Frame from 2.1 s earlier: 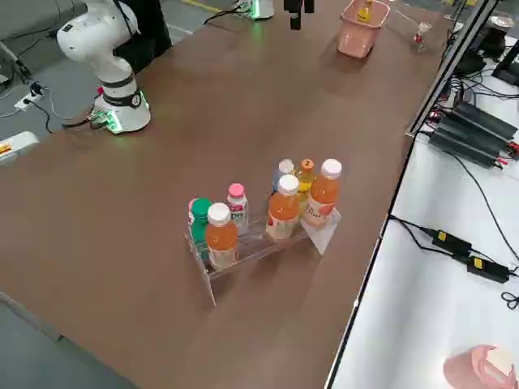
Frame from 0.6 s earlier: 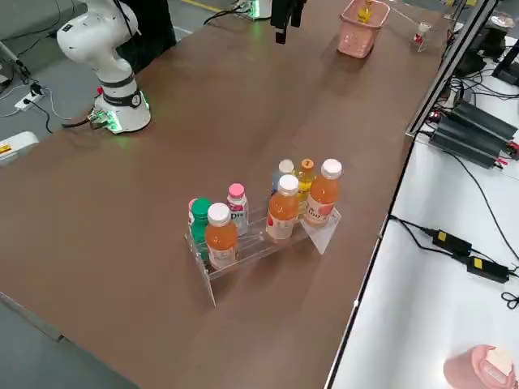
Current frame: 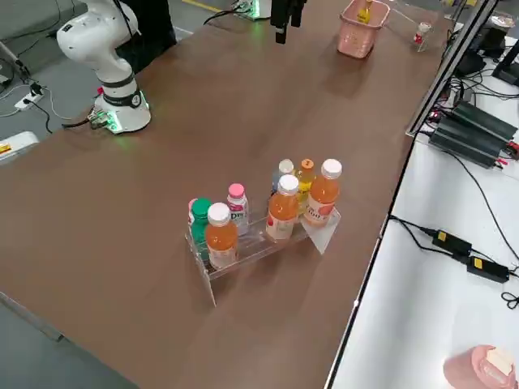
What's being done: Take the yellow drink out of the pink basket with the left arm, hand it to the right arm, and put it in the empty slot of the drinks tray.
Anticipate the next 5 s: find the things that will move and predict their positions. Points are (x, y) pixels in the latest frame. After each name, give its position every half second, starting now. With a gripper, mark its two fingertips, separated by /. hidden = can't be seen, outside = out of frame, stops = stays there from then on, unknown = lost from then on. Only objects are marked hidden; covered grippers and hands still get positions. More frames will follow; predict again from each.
robot's left gripper: outside outside (401, 4)/outside (394, 14)/(395, 7) (388, 18)/(388, 11) (384, 18)/(384, 11) stops
robot's right gripper: (282, 43)/(296, 28) (282, 43)/(296, 28) (280, 44)/(295, 29) (278, 47)/(293, 31) (277, 47)/(293, 32) (271, 52)/(289, 36) stops

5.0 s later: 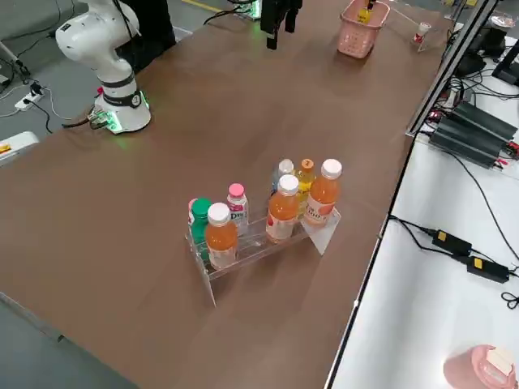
yellow drink bottle with orange cap: (362, 23) (362, 23) (362, 23) (362, 23) (362, 23) (362, 23) (366, 19) (370, 14) (373, 9) (376, 4) (378, 0)
robot's left gripper: (381, 17)/(381, 13) (380, 17)/(380, 13) (380, 15)/(380, 12) (379, 15)/(379, 12) (380, 15)/(380, 12) (380, 15)/(380, 12) (381, 14)/(382, 12) (388, 9)/(388, 6) outside outside outside

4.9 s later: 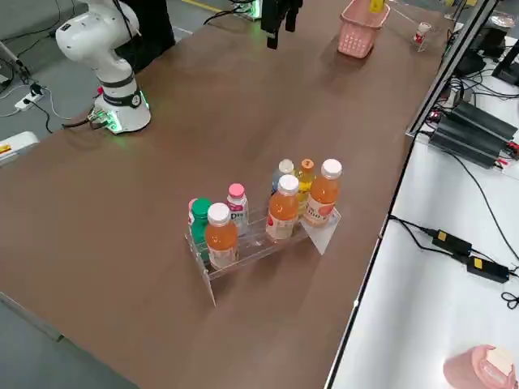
yellow drink bottle with orange cap: (378, 0) (376, 0) (375, 0) (368, 4) (359, 9) (352, 19) (347, 31) (340, 43) (334, 55) (328, 65) (324, 72)
robot's left gripper: outside outside outside outside outside outside (364, 15)/(364, 12) (352, 25)/(353, 22) (342, 46)/(344, 43) (340, 49)/(342, 46) (336, 57)/(337, 54)

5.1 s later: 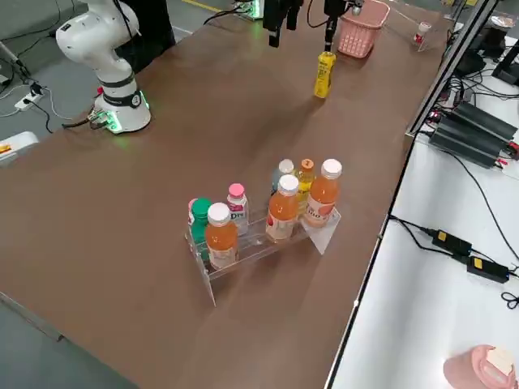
robot's left gripper: (336, 57)/(337, 54) (331, 61)/(333, 58) (332, 64)/(333, 61) (335, 61)/(338, 54) (358, 28)/(359, 18) outside outside stops
robot's right gripper: (275, 46)/(291, 31) (275, 46)/(291, 31) (275, 46)/(291, 31) (275, 46)/(291, 31) (285, 37)/(297, 22) (299, 17)/(308, 4) (303, 11)/outside (320, 33)/(330, 21) (326, 54)/(333, 44) (328, 59)/(334, 50) (327, 64)/(332, 57)

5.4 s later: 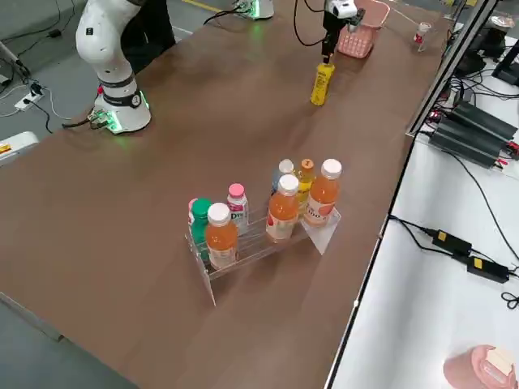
yellow drink bottle with orange cap: (323, 81) (322, 80) (322, 79) (320, 71) (303, 75) (276, 87) (263, 106) (260, 128) (257, 151) (259, 166) (263, 177)
robot's right gripper: (327, 64)/(331, 58) (328, 64)/(332, 60) (328, 63)/(332, 60) (327, 41)/(332, 38) (318, 51)/(324, 47) (278, 57)/(287, 52) (265, 65)/(274, 58) (254, 82)/(265, 76) (252, 115)/(264, 108) (261, 144)/(273, 137) (262, 149)/(274, 143)

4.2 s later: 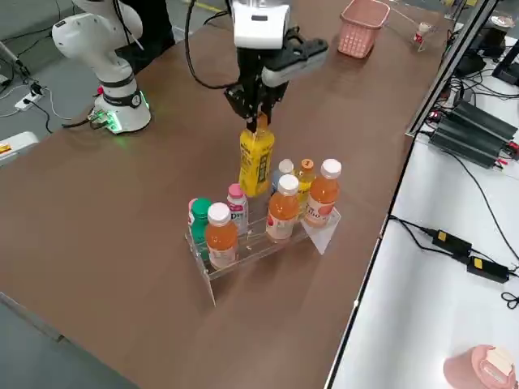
yellow drink bottle with orange cap: (256, 160) (260, 170) (264, 181) (266, 190) (263, 197) (264, 203) (263, 205) stops
robot's right gripper: (253, 129)/(265, 123) (262, 147)/(274, 140) (263, 152)/(274, 145) (267, 163)/(278, 157) (264, 173)/(275, 166) (265, 181)/(276, 174) (263, 186)/(274, 179) (263, 189)/(274, 181) (265, 195)/(275, 188) (262, 199)/(284, 183) (261, 195)/(288, 175)

